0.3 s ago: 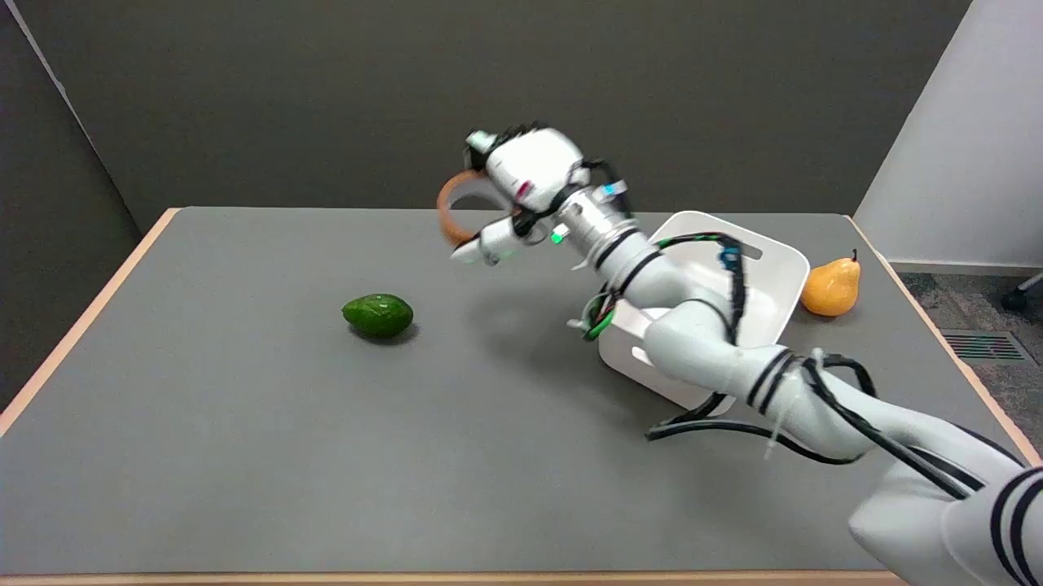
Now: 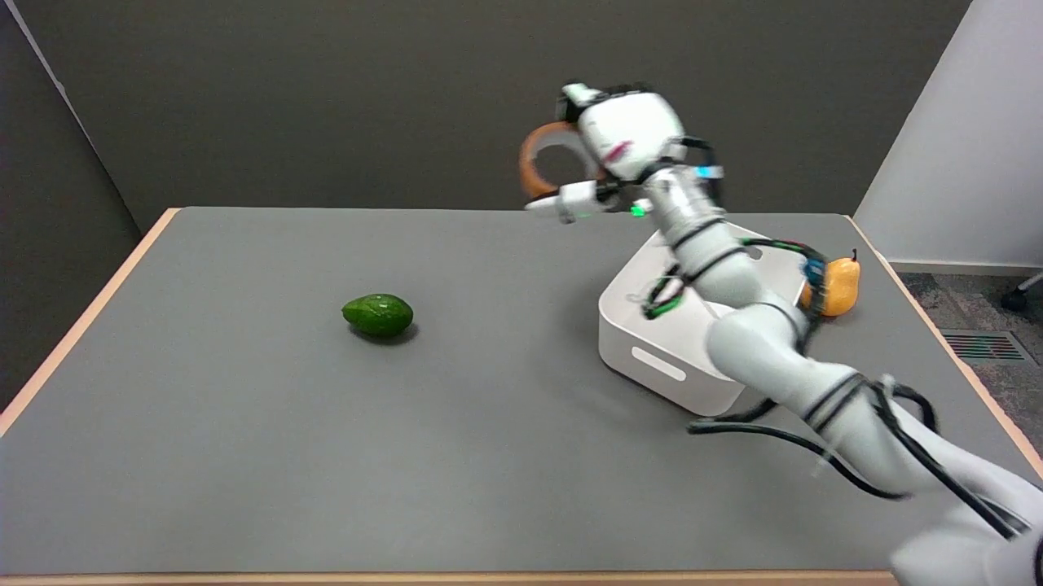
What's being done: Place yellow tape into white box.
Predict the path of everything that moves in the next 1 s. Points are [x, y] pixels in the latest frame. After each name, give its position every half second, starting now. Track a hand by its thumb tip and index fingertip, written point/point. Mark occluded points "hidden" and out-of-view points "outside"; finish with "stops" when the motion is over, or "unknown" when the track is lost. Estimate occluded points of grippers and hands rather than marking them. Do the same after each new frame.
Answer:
orange-yellow tape roll: [559, 161] [694, 182] [725, 221]
white five-fingered robot hand: [526, 207]/[562, 114] [655, 223]/[714, 138] [697, 252]/[720, 158]

